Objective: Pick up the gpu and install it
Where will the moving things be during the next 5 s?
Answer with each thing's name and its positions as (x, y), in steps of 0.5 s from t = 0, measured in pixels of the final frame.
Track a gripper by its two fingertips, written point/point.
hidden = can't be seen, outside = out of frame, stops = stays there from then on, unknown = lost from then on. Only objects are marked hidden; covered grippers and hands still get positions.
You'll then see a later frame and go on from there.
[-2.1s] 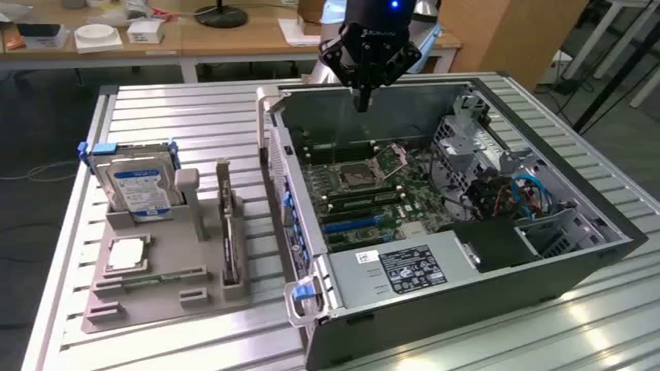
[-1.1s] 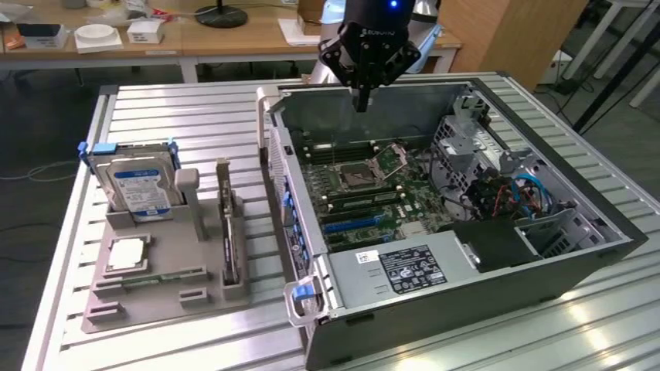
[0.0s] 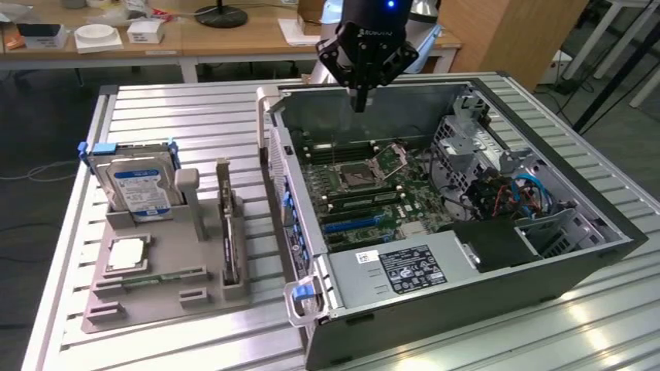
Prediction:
gripper: (356, 110)/(356, 110) (354, 110)/(354, 110) (351, 110)/(350, 110) (348, 111)/(347, 111) (345, 111)/(344, 111) (341, 112)/(341, 112) (338, 112)/(337, 112) (334, 113)/(333, 113) (329, 114)/(328, 114) (324, 114)/(324, 114) (320, 115)/(320, 115)

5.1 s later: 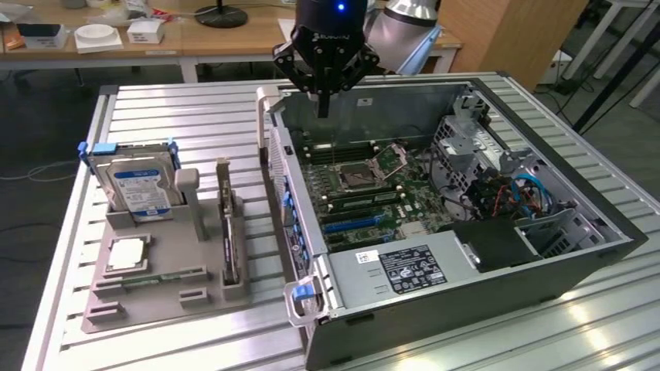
gripper: (320, 115)/(319, 115) (316, 116)/(316, 116) (313, 116)/(313, 116) (310, 117)/(310, 117) (307, 118)/(307, 118) (304, 118)/(304, 118) (301, 119)/(300, 119) (298, 119)/(297, 119) (295, 120)/(295, 120) (292, 120)/(292, 120) (289, 121)/(289, 121)

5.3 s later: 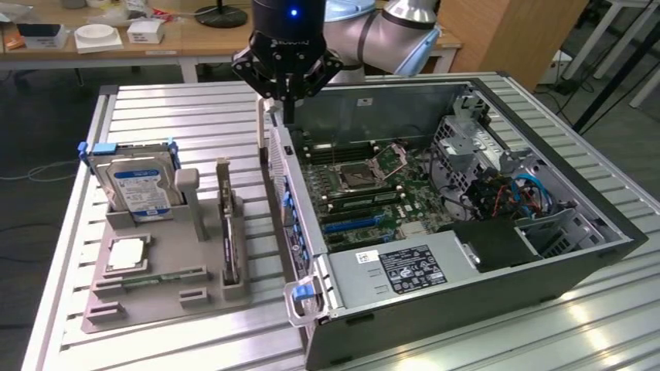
gripper: (288, 121)/(287, 121) (285, 122)/(284, 122) (282, 123)/(282, 123) (279, 123)/(279, 123) (276, 124)/(276, 124) (274, 124)/(273, 124) (271, 125)/(270, 125) (268, 125)/(267, 126) (265, 126)/(264, 126) stops

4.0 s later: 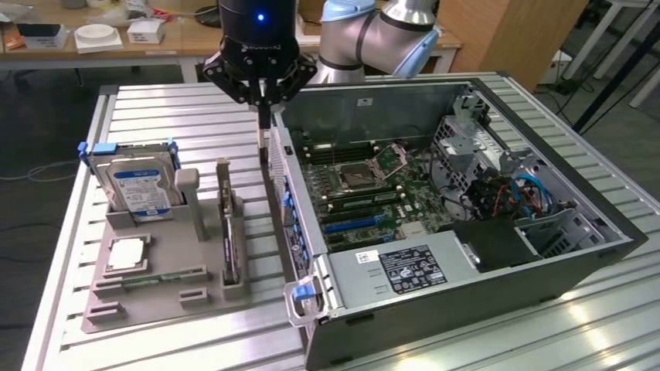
gripper: (265, 126)/(264, 126) (262, 127)/(262, 127) (260, 127)/(260, 127) (258, 128)/(257, 128) (256, 129)/(256, 129) (255, 132)/(255, 132) (255, 137)/(255, 137) (253, 145)/(253, 145) (249, 152)/(248, 152) (238, 159)/(238, 159) (225, 164)/(225, 164)

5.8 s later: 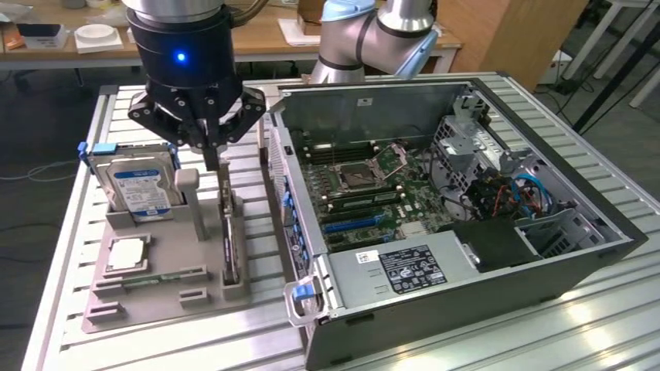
gripper: (215, 167)/(214, 167) (214, 167)/(214, 167) (214, 167)/(214, 167) (215, 167)/(214, 167) (220, 167)/(208, 168) (224, 167)/(205, 168) (229, 166)/(199, 168) stops

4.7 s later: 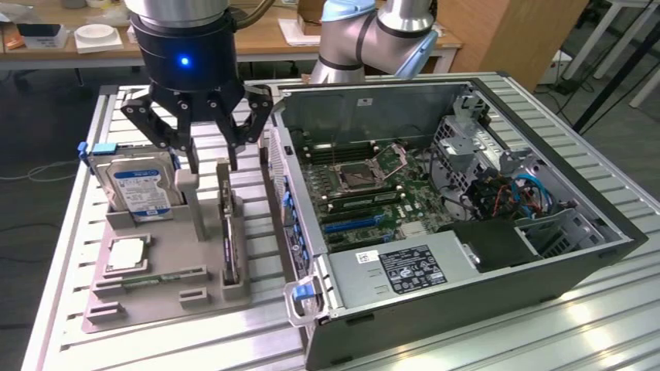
gripper: (233, 167)/(198, 170) (233, 168)/(198, 171) (233, 169)/(198, 172) (234, 172)/(199, 174) (234, 174)/(200, 177) (234, 177)/(200, 180) (235, 180)/(201, 182) (235, 182)/(202, 185) (235, 185)/(202, 188) (236, 188)/(203, 191) (236, 190)/(203, 193)

